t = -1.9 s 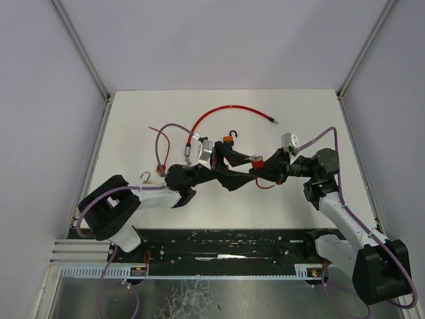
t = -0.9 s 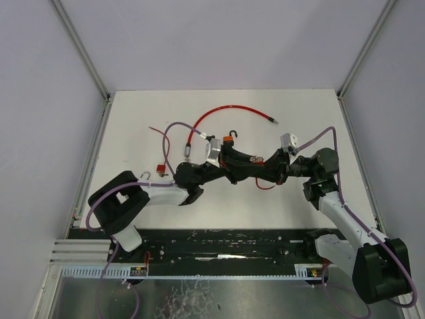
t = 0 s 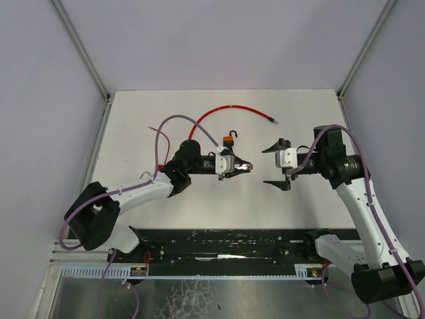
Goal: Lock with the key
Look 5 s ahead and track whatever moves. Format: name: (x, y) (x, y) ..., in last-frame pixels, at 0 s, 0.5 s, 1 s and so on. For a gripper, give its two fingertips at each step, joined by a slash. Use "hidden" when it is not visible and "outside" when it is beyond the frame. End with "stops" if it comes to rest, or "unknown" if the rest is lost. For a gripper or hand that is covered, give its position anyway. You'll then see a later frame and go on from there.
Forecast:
red cable padlock: (244, 167) (246, 177) (247, 180) (247, 180) (248, 179) (247, 177) (246, 173) (248, 172) (244, 153) (241, 136) (252, 133)
small silver key: (250, 167) (250, 177) (252, 181) (252, 180) (253, 179) (252, 178) (250, 174) (253, 172) (244, 144) (238, 120) (249, 125)
robot's left gripper: (253, 166)/(253, 170) (254, 178)/(254, 182) (256, 182)/(255, 185) (256, 182)/(255, 186) (256, 181)/(256, 184) (256, 178)/(255, 182) (256, 173)/(256, 177) (256, 171)/(256, 174) (246, 139)/(246, 141) (244, 121)/(245, 123) (254, 122)/(255, 125)
robot's right gripper: (264, 181)/(262, 154) (259, 183)/(257, 170) (255, 183)/(253, 175) (253, 183)/(252, 180) (253, 181)/(252, 178) (254, 181)/(254, 170) (251, 175)/(252, 165) (262, 169)/(264, 155) (264, 164)/(267, 152) (260, 159)/(264, 149) (260, 145)/(264, 151)

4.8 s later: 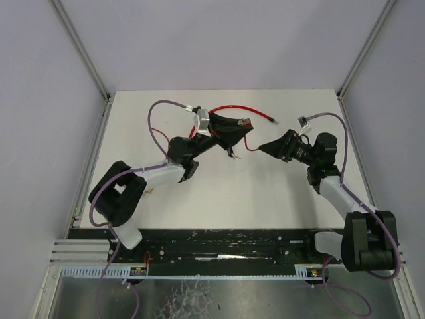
red cable padlock: (247, 130) (262, 138) (265, 140) (267, 143) (269, 147) (264, 147) (252, 144) (248, 148) stops
small silver key: (244, 120) (260, 133) (263, 137) (266, 141) (269, 146) (261, 145) (246, 130) (245, 128) (249, 129) stops
robot's left gripper: (250, 120)/(251, 123) (265, 130)/(267, 133) (270, 134)/(271, 137) (273, 139)/(274, 142) (275, 144)/(276, 147) (269, 146)/(270, 150) (249, 128)/(250, 130) (252, 132)/(252, 134) (255, 132)/(256, 134) stops
robot's right gripper: (260, 147)/(265, 149) (261, 145)/(263, 154) (262, 142)/(263, 150) (262, 142)/(263, 149) (264, 143)/(264, 149) (268, 143)/(268, 143) (263, 144)/(263, 144) (254, 159)/(254, 159) (252, 157)/(252, 157) stops

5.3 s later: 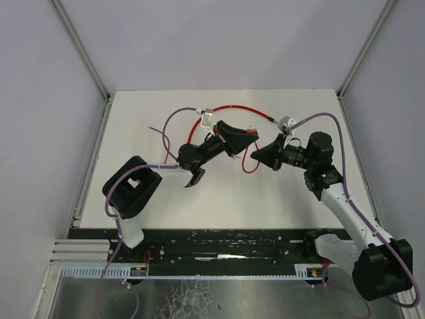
red cable padlock: (251, 148) (251, 148) (251, 148) (252, 148) (252, 148) (252, 149) (253, 148) (254, 148) (256, 148) (258, 150) (258, 154)
small silver key: (250, 128) (251, 128) (252, 129) (252, 129) (253, 130) (254, 130) (255, 130) (257, 130) (259, 130) (261, 133) (261, 139)
robot's left gripper: (257, 132)/(258, 134) (257, 132)/(257, 134) (259, 133)/(259, 135) (259, 133)/(260, 135) (259, 135)/(260, 137) (260, 135)/(261, 137) (261, 134)/(262, 136) (262, 134)/(263, 136) (265, 136)/(266, 138) (266, 138)/(267, 140) (267, 145)/(268, 148)

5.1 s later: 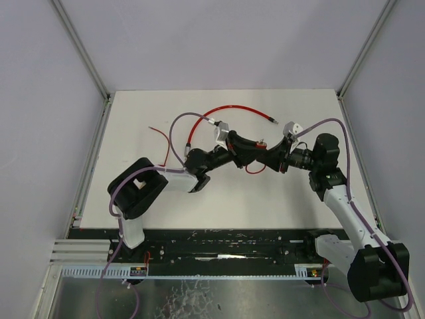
red cable padlock: (258, 156) (254, 153) (252, 148) (255, 145) (256, 143) (249, 137) (254, 145) (256, 156) (254, 160) (252, 164) (251, 167)
small silver key: (262, 141) (257, 138) (258, 133) (260, 129) (261, 127) (254, 125) (259, 141) (263, 154) (264, 160) (265, 165) (267, 169)
robot's left gripper: (265, 144)/(266, 146) (261, 141)/(261, 143) (261, 134)/(261, 136) (262, 130)/(263, 132) (264, 129)/(265, 131) (257, 128)/(258, 131) (260, 142)/(261, 145) (264, 155)/(265, 159) (267, 165)/(268, 168) (265, 163)/(265, 166) (267, 167)/(267, 170)
robot's right gripper: (257, 159)/(258, 156) (254, 157)/(254, 157) (251, 152)/(251, 152) (254, 149)/(254, 149) (255, 148)/(255, 148) (258, 167)/(261, 154) (261, 175)/(263, 159) (272, 174)/(275, 155) (267, 167)/(270, 156) (267, 165)/(271, 155) (265, 162)/(269, 154)

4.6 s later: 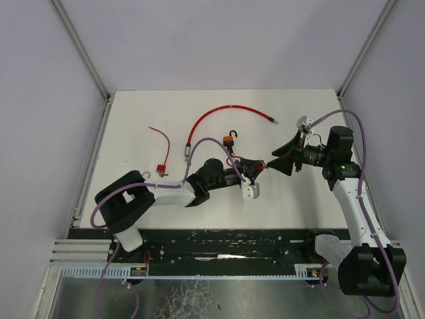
red cable padlock: (251, 165) (252, 168) (252, 169) (252, 169) (251, 170) (250, 171) (249, 161) (249, 151) stops
small silver key: (266, 166) (267, 171) (267, 172) (268, 173) (266, 173) (265, 174) (261, 157) (256, 139) (256, 134) stops
robot's left gripper: (265, 164)/(265, 167) (267, 168)/(266, 171) (267, 170)/(266, 173) (266, 170)/(266, 173) (265, 170)/(265, 173) (264, 171)/(263, 174) (261, 167)/(261, 171) (258, 141)/(258, 144) (259, 137)/(260, 138) stops
robot's right gripper: (267, 164)/(272, 154) (263, 162)/(267, 156) (259, 164)/(261, 161) (260, 164)/(260, 164) (268, 166)/(268, 165) (271, 169)/(274, 162) (268, 186)/(271, 163) (262, 180)/(265, 162) (252, 170)/(254, 159) (252, 161)/(252, 159) (251, 160)/(251, 160)

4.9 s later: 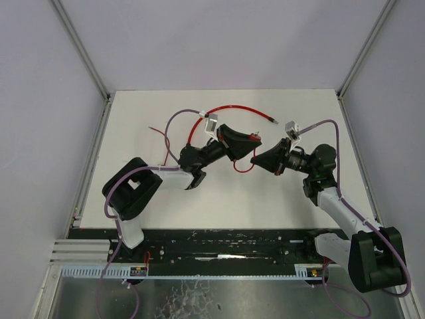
red cable padlock: (251, 150) (239, 145) (247, 170) (246, 170) (246, 170) (243, 168) stops
small silver key: (256, 134) (246, 143) (255, 170) stops
robot's left gripper: (260, 138)/(261, 140) (249, 144)/(250, 147) (255, 168)/(256, 171) (254, 168)/(254, 171) (254, 168)/(254, 171) (253, 167)/(253, 170) (254, 163)/(254, 166) (255, 161)/(255, 164) (254, 165)/(255, 168) stops
robot's right gripper: (251, 160)/(251, 160) (263, 165)/(268, 150) (262, 164)/(264, 156) (256, 169)/(257, 164) (255, 169)/(255, 169) (254, 168)/(254, 168) (256, 165)/(256, 165) (259, 164)/(259, 164) (260, 164)/(263, 158) (257, 166)/(259, 163) (256, 167)/(256, 166)

